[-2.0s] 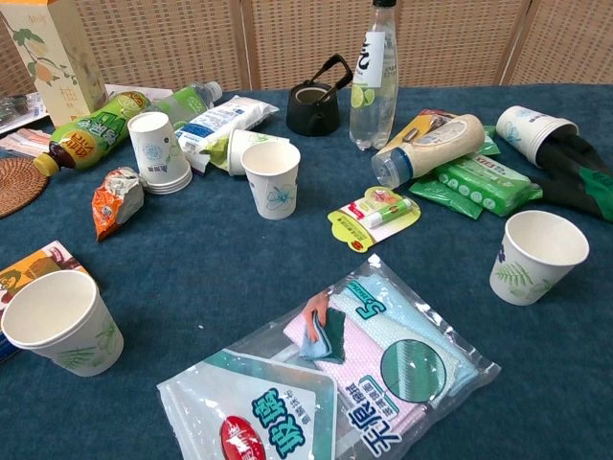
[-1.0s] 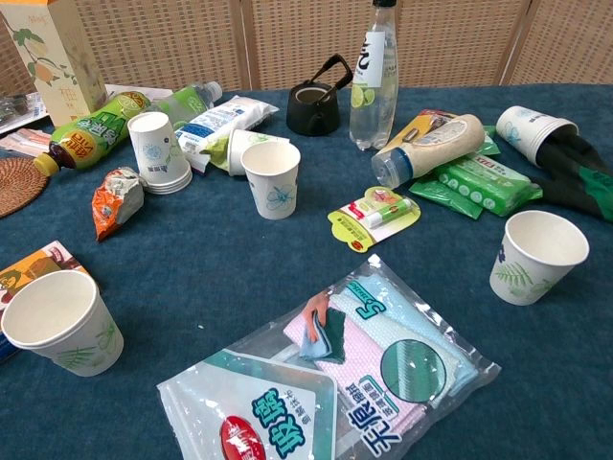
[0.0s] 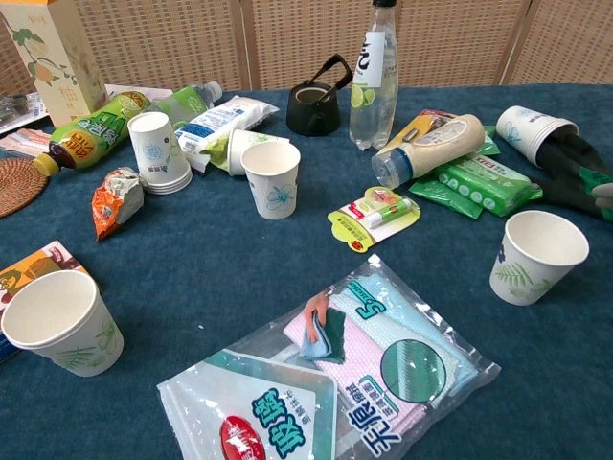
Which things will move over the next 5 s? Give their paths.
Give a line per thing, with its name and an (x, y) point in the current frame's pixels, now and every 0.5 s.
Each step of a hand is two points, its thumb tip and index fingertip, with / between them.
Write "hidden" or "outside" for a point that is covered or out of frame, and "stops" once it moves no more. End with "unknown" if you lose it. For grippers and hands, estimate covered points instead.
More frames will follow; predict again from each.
white paper cup with green fern print: (536, 257) (536, 257) (536, 257) (534, 258) (531, 255) (546, 246) (583, 226) (607, 241) (588, 264) stops
five-fingered robot hand: (611, 287)/(593, 192) (583, 292)/(556, 199) (571, 284)/(557, 214) (564, 282)/(555, 220) (555, 277)/(549, 217) (567, 267)/(563, 210) (603, 248)/(594, 193) outside (611, 268)/(601, 184) (611, 280)/(590, 209) (611, 280)/(585, 217)

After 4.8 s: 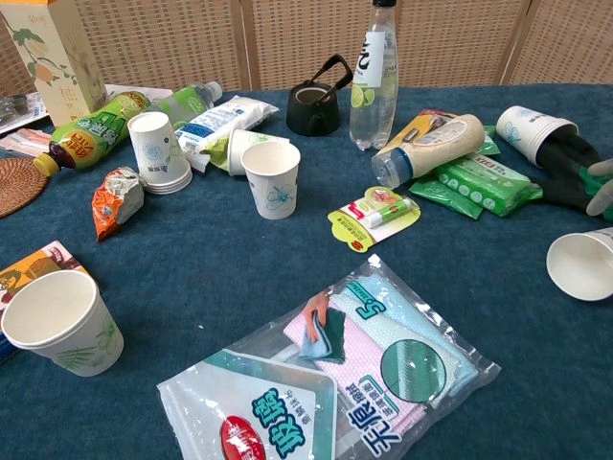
white paper cup with green fern print: (589, 264) (585, 260) (590, 255) (606, 234) hidden hidden hidden hidden hidden hidden hidden
five-fingered robot hand: (611, 280)/(589, 212) (611, 280)/(581, 222) (611, 276)/(593, 224) outside outside outside outside outside outside outside outside

